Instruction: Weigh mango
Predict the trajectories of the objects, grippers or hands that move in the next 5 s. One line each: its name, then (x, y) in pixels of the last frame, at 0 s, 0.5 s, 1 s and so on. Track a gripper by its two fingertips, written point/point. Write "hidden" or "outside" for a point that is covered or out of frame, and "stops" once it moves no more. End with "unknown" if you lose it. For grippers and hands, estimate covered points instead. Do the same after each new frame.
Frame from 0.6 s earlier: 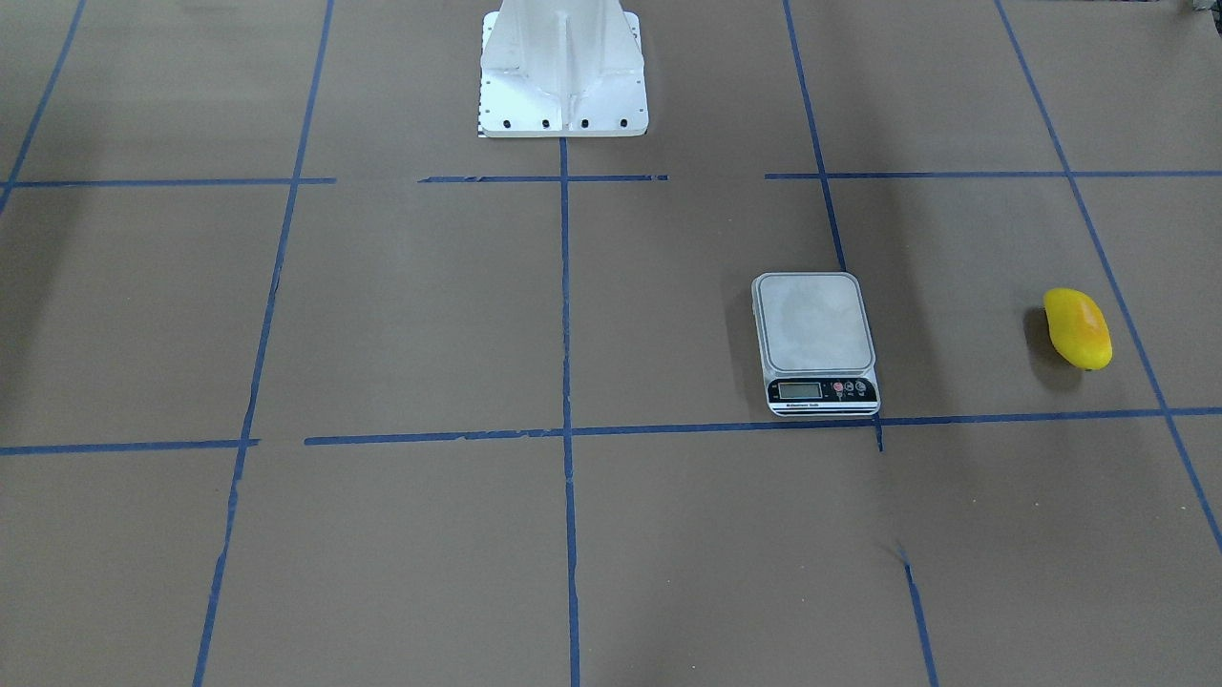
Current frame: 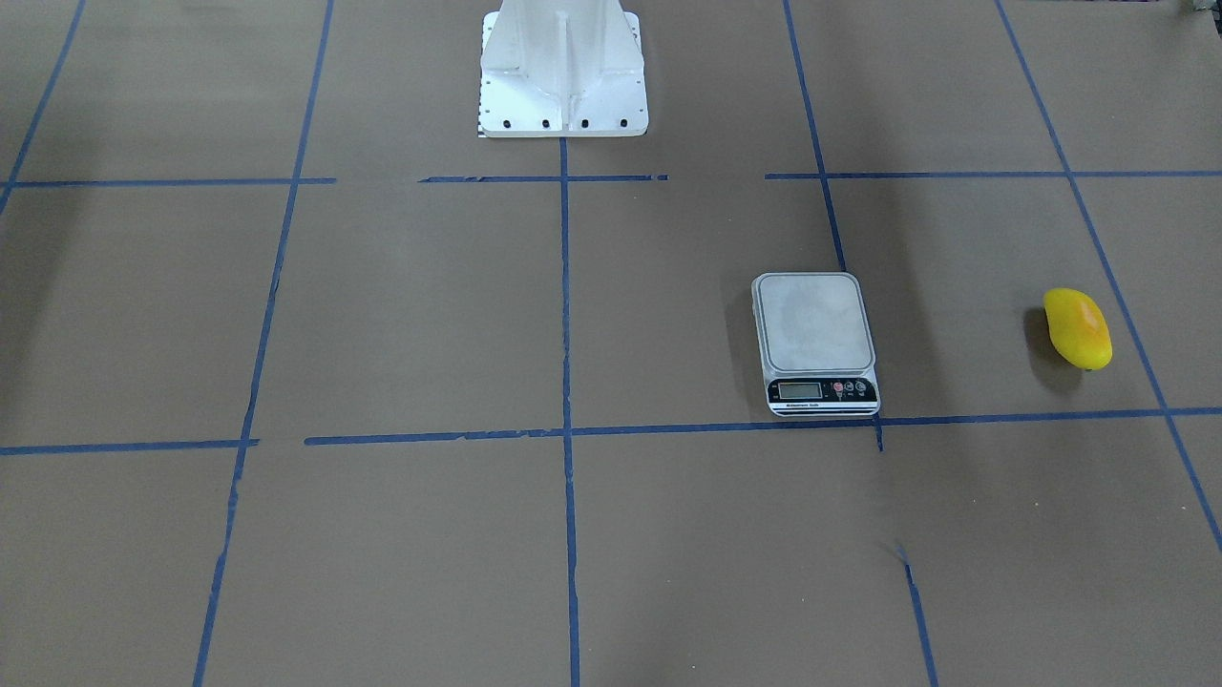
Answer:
yellow mango: (1077, 328) (1077, 328) (1077, 328) (1077, 328) (1077, 328) (1077, 328) (1079, 328) (1081, 328) (986, 318) (888, 307) (865, 308)
robot's left gripper: outside outside outside/(1181, 293) (1190, 332)/(1121, 329) (1143, 335)/(1080, 333) (1129, 331)/(1068, 327) (1118, 335)/(1059, 331) (1098, 335)/(1052, 331) (1024, 322)/(985, 320) (897, 314)/(858, 312) (840, 311)/(800, 308)

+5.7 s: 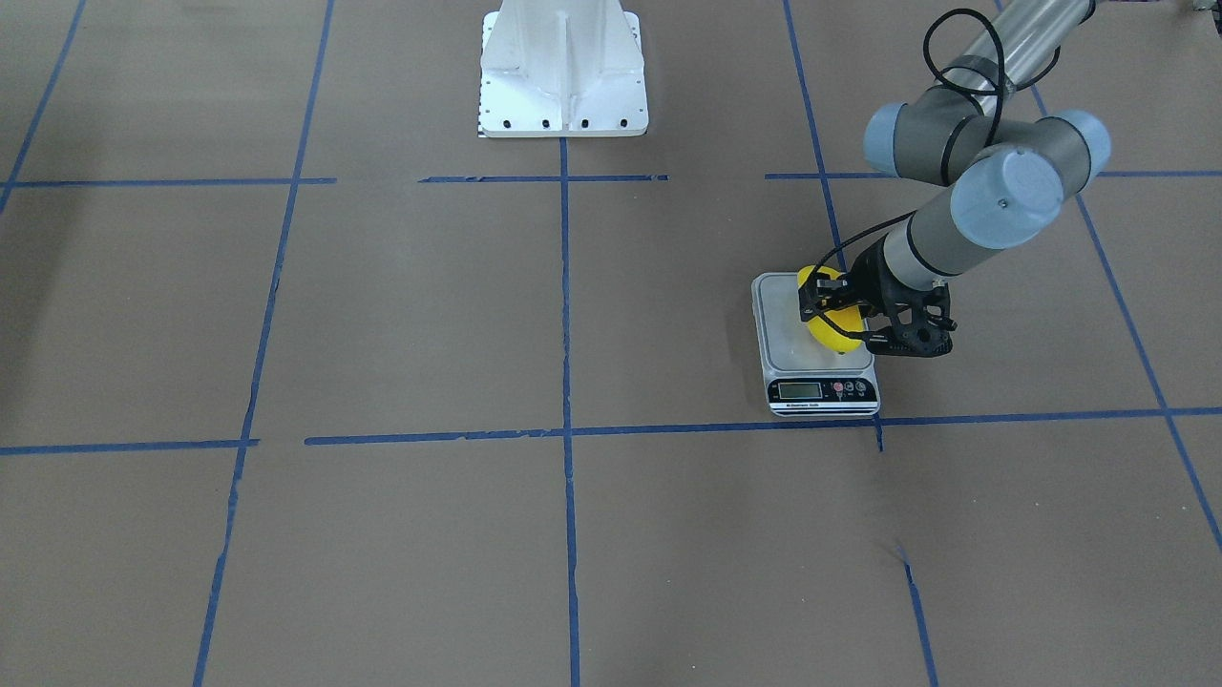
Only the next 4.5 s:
robot's left gripper: (844, 315)/(803, 312) (850, 329)/(807, 326) (865, 329)/(803, 325) (1000, 339)/(933, 330) outside/(1161, 291) outside outside stops

